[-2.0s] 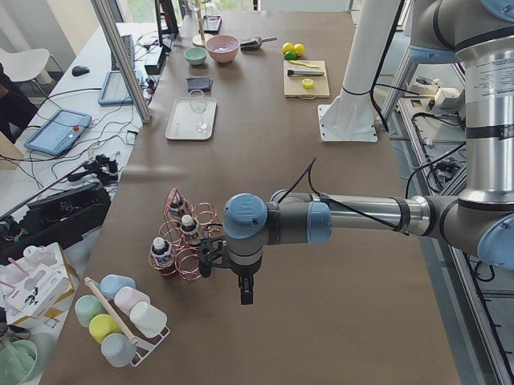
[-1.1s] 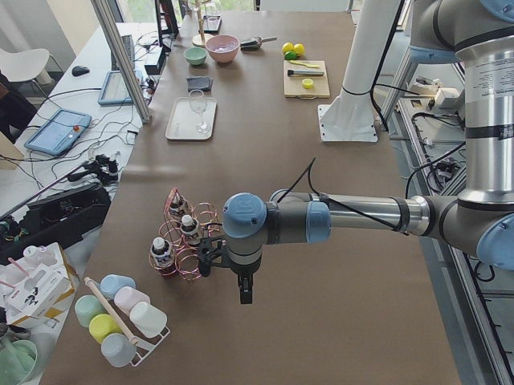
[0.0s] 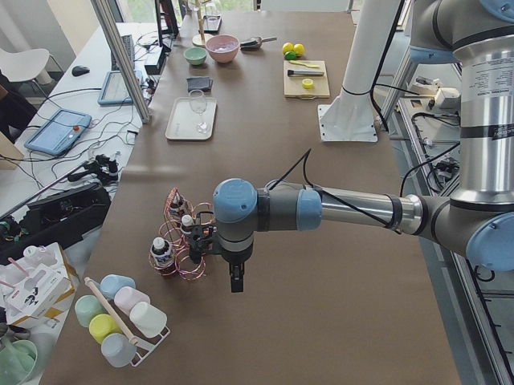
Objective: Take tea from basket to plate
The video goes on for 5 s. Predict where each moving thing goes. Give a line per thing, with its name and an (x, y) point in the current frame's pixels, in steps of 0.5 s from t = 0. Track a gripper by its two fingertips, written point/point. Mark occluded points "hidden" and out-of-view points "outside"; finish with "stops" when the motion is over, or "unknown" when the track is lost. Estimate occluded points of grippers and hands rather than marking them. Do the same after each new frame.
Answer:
copper wire bottle basket: (186, 235) (186, 235) (186, 235) (186, 235) (186, 235) (186, 235) (186, 235) (186, 235) (186, 234) (186, 232) (194, 206)
tea bottle with white cap: (180, 211) hidden hidden hidden hidden (180, 211) (180, 211) (180, 211) (179, 210) (178, 209) (182, 183)
tea bottle with white cap: (163, 256) (163, 256) (163, 256) (163, 256) (163, 256) (163, 256) (163, 256) (163, 256) (162, 255) (162, 254) (172, 226)
tea bottle with white cap: (194, 233) (194, 233) (194, 233) (194, 233) (194, 233) (194, 233) (194, 233) (194, 233) (194, 231) (194, 230) (203, 201)
robot's left gripper: (237, 286)/(237, 255) (223, 255)/(212, 228) (210, 238)/(190, 216) (198, 229)/(173, 214) (190, 216)/(159, 209) (176, 218)/(145, 213) (171, 209)/(140, 206) (177, 204)/(149, 202) (181, 208)/(163, 206) (176, 209)/(169, 208) (175, 172)/(167, 172)
robot's right gripper: (260, 12)/(260, 6) (260, 11)/(259, 4) (258, 11)/(257, 4) (255, 11)/(253, 3) (251, 16)/(248, 9) (248, 22)/(243, 15) (250, 28)/(244, 22) (252, 40)/(244, 35) (256, 48)/(246, 44) stops

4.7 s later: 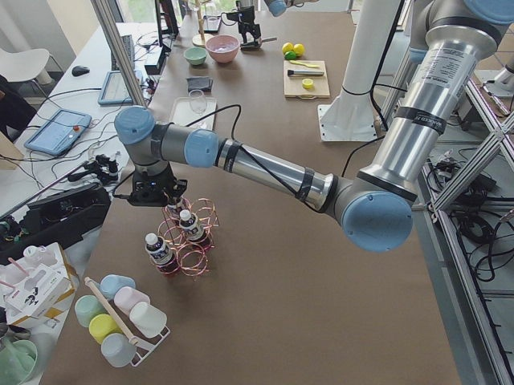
copper wire bottle basket: (186, 232) (199, 189) (212, 153) (225, 122) (240, 110) (253, 104) stops
tea bottle with white cap: (177, 209) (185, 167) (197, 134) (211, 106) (226, 95) (241, 90) (244, 90) stops
tea bottle with white cap: (161, 253) (179, 209) (196, 173) (212, 140) (228, 127) (242, 119) stops
tea bottle with white cap: (194, 229) (209, 183) (222, 149) (233, 120) (248, 108) (261, 102) stops
robot's left gripper: (173, 202)/(166, 202) (183, 149)/(175, 149) (205, 105)/(198, 105) (220, 78)/(214, 79) (238, 67)/(233, 68) (252, 68)/(247, 69) (256, 68)/(251, 69) (254, 73)/(249, 73) (252, 75)/(247, 76) (251, 75)/(247, 76) (255, 73)/(250, 73)

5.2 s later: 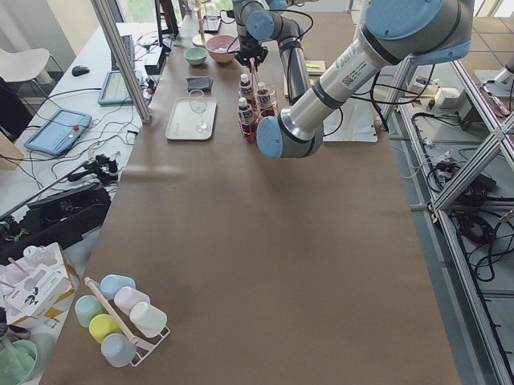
robot's right gripper: (256, 48)/(245, 45) (254, 48)/(243, 44) (253, 47)/(241, 43) (247, 44)/(235, 38) (247, 41)/(234, 36) (248, 42)/(236, 38) (253, 51)/(239, 47) (257, 62)/(243, 59) (256, 71)/(242, 67) (254, 77)/(240, 73) (254, 81)/(242, 77)

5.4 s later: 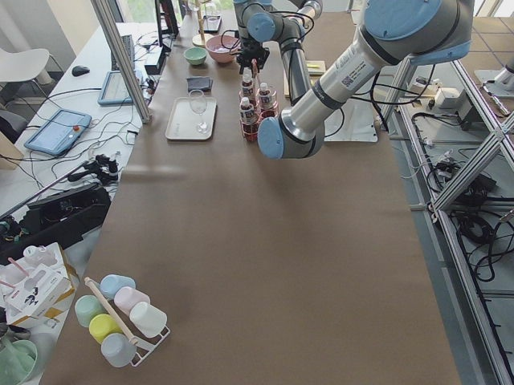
tea bottle with white cap: (248, 93) (248, 93) (248, 93) (248, 93) (249, 91) (250, 90) (251, 88) (252, 85) (248, 80) (244, 74) (239, 66)
robot's right gripper: (253, 81)/(242, 78) (251, 83)/(241, 79) (250, 84)/(241, 80) (250, 83)/(242, 80) (249, 83)/(242, 81) (250, 82)/(244, 80) (253, 79)/(248, 77) (254, 76)/(248, 75) (250, 69)/(244, 68) (245, 62)/(240, 60) (240, 49)/(234, 48)

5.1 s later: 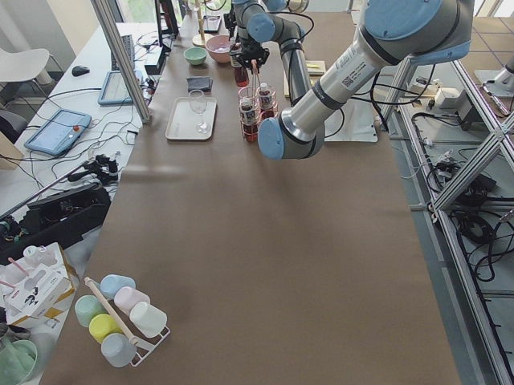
copper wire bottle basket: (259, 105) (259, 105) (253, 106) (244, 109) (234, 131) (223, 153) (231, 191) (215, 209) (193, 223) (180, 230) (177, 227)
tea bottle with white cap: (239, 65) (225, 58) (210, 61) (193, 69) (189, 76) (185, 83) hidden hidden hidden (193, 94) (193, 94)
tea bottle with white cap: (249, 120) (249, 120) (243, 121) (234, 124) (221, 147) (208, 171) (211, 208) (191, 227) (166, 241) (152, 249) (152, 247)
tea bottle with white cap: (266, 103) (266, 103) (260, 103) (252, 105) (243, 128) (234, 150) (240, 184) (224, 203) (202, 219) (188, 226) (186, 223)
robot's left gripper: (258, 74)/(253, 74) (257, 74)/(253, 75) (255, 73)/(250, 74) (248, 72)/(243, 73) (236, 83)/(230, 84) (226, 113)/(220, 113) (222, 154)/(215, 153) (206, 176)/(199, 176) (179, 197)/(172, 196) (165, 203)/(159, 202) (164, 204)/(157, 204)
robot's right gripper: (238, 46)/(233, 45) (226, 37)/(221, 36) (207, 43)/(202, 41) (192, 53)/(187, 51) (184, 59)/(180, 56) (184, 67)/(180, 65) (189, 76)/(184, 73) (191, 77)/(187, 74) (193, 78)/(188, 76) (194, 79)/(188, 75) (199, 77)/(186, 70)

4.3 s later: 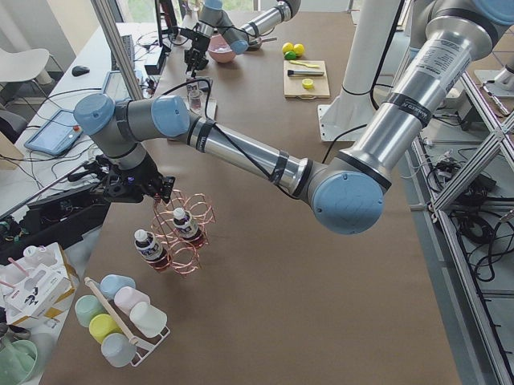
robot's left gripper: (168, 201)/(161, 201) (164, 204)/(157, 204) (164, 201)/(157, 201) (165, 201)/(152, 200) (172, 193)/(144, 192) (186, 173)/(158, 171) (223, 169)/(195, 164) (244, 195)/(221, 181) (256, 231)/(242, 209) (253, 268)/(244, 241) (246, 294)/(240, 265)
robot's right gripper: (193, 79)/(189, 76) (198, 78)/(187, 72) (201, 73)/(188, 66) (206, 56)/(193, 49) (217, 37)/(206, 30) (226, 28)/(220, 21) (238, 21)/(234, 13) (249, 12)/(247, 5) (255, 10)/(254, 4) (258, 10)/(258, 3) (259, 11)/(259, 3)

